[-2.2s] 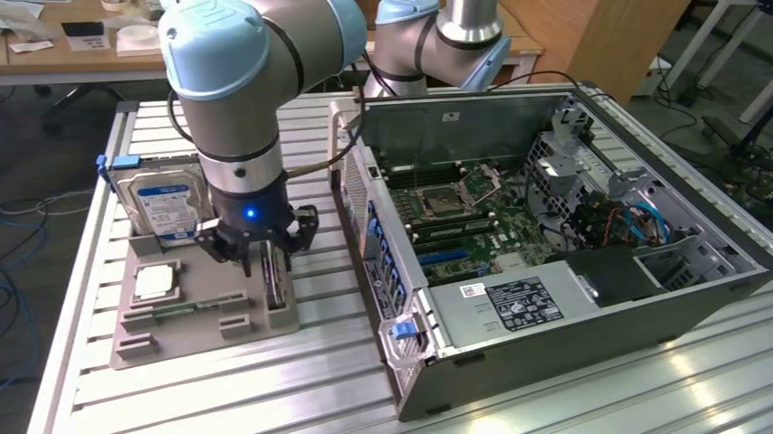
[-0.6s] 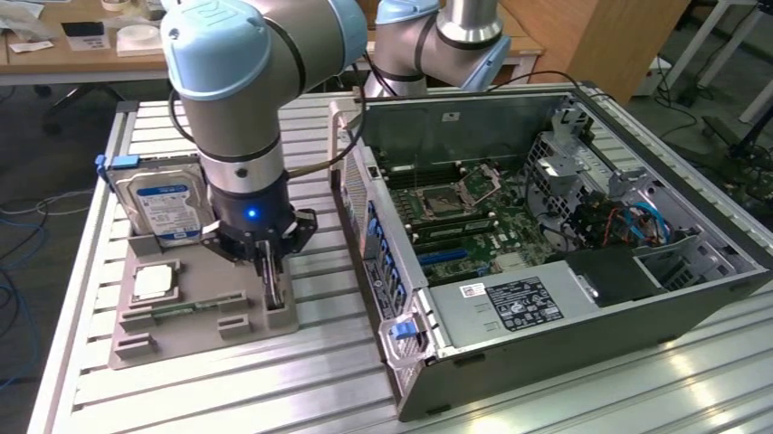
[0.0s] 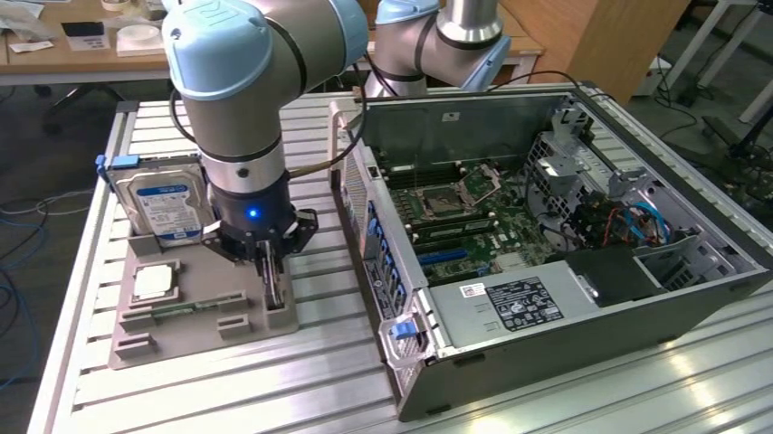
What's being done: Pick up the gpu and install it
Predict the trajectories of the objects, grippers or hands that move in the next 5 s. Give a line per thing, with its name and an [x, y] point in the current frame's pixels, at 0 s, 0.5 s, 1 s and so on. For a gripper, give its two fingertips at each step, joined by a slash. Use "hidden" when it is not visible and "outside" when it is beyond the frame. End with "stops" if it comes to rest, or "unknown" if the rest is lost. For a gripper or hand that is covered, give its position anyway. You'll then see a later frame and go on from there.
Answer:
graphics card: [273, 271] [273, 271] [273, 271] [273, 271] [273, 269] [273, 267] [272, 265] [272, 263] [271, 260] stops

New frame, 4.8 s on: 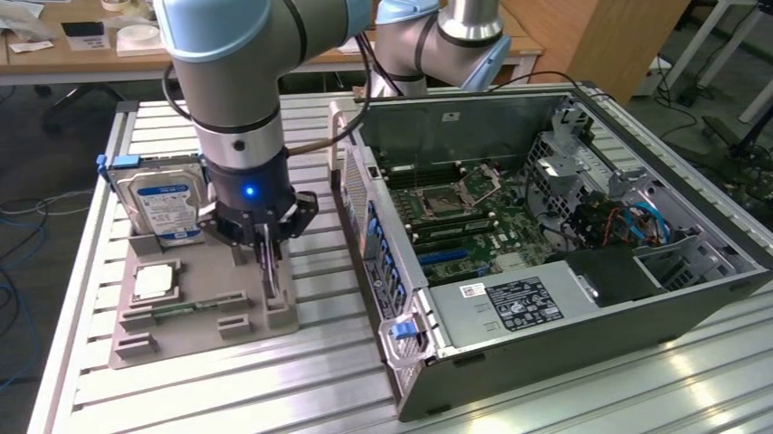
graphics card: [271, 256] [270, 254] [269, 253] [269, 251] [268, 248] [268, 247] [268, 245] [267, 243] [267, 240] stops
gripper: [276, 256]/[261, 258] [276, 254]/[261, 257] [276, 253]/[261, 255] [276, 251]/[261, 254] [276, 250]/[260, 252] [275, 248]/[260, 250] [275, 246]/[260, 248] [275, 244]/[259, 246] [274, 242]/[259, 244] stops

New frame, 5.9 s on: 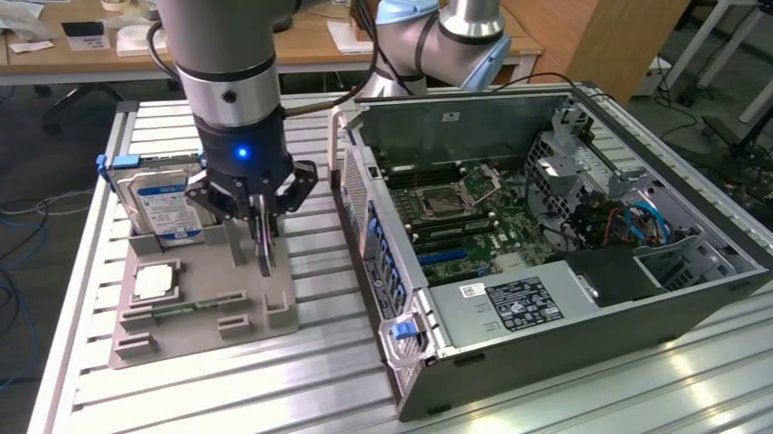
graphics card: [265, 231] [264, 229] [263, 226] [262, 223] [262, 220] [262, 218] [261, 215] [261, 212] [260, 209] [260, 206] [259, 202]
gripper: [273, 233]/[257, 235] [273, 231]/[257, 233] [272, 228]/[256, 230] [272, 225]/[256, 227] [272, 223]/[255, 225] [271, 220]/[255, 222] [271, 217]/[254, 219] [271, 214]/[254, 216] [270, 212]/[253, 214] stops

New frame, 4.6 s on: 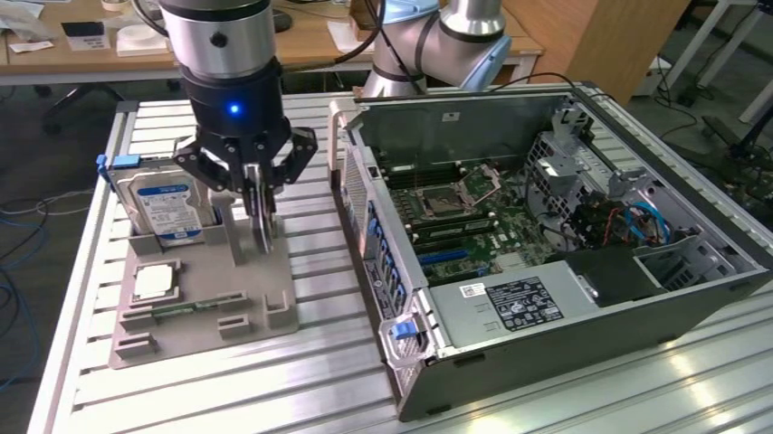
graphics card: [260, 205] [259, 201] [259, 198] [258, 194] [257, 190] [257, 187] [256, 183] [255, 179] [255, 176] [255, 173] [254, 167]
gripper: [270, 209]/[253, 210] [269, 205]/[252, 207] [269, 202]/[251, 204] [268, 199]/[251, 201] [268, 196]/[250, 198] [267, 192]/[249, 194] [267, 189]/[249, 190] [266, 185]/[248, 187] [266, 182]/[248, 184] [266, 180]/[247, 181] [265, 174]/[246, 175]

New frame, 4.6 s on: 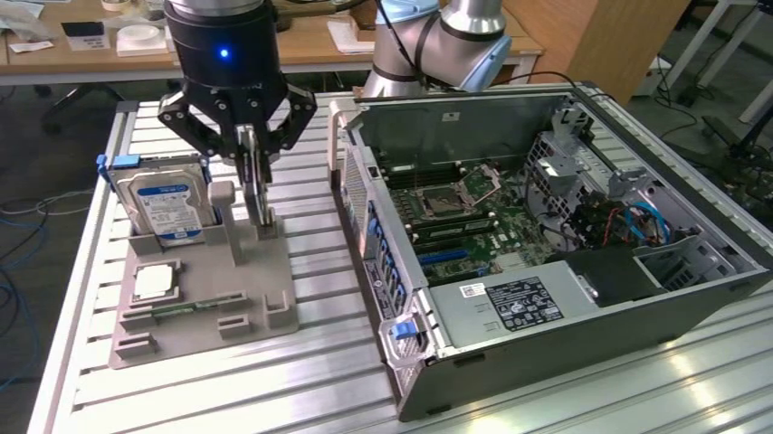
graphics card: [255, 172] [254, 165] [253, 163] [252, 163] [252, 161] [252, 159] [252, 157] [252, 155] stops
gripper: [265, 179]/[247, 181] [265, 173]/[246, 174] [264, 171]/[246, 173] [264, 170]/[246, 172] [264, 169]/[245, 170] [264, 167]/[245, 169] [264, 166]/[245, 168] [263, 164]/[244, 166] stops

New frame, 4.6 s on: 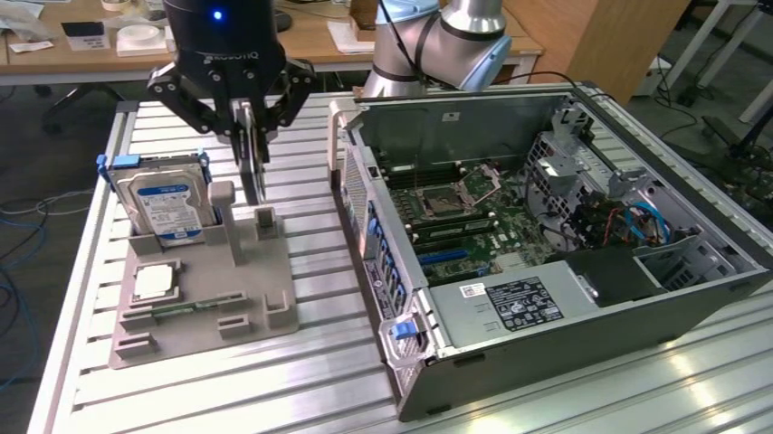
graphics card: [251, 151] [250, 149] [250, 148] [250, 147] [249, 144] [249, 141] [248, 138] [248, 134] [248, 132] stops
gripper: [263, 159]/[243, 161] [262, 158]/[243, 160] [262, 158]/[243, 160] [262, 157]/[243, 159] [262, 156]/[243, 158] [262, 153]/[242, 155] [261, 150]/[242, 151] [261, 146]/[241, 148] [260, 143]/[240, 145] stops

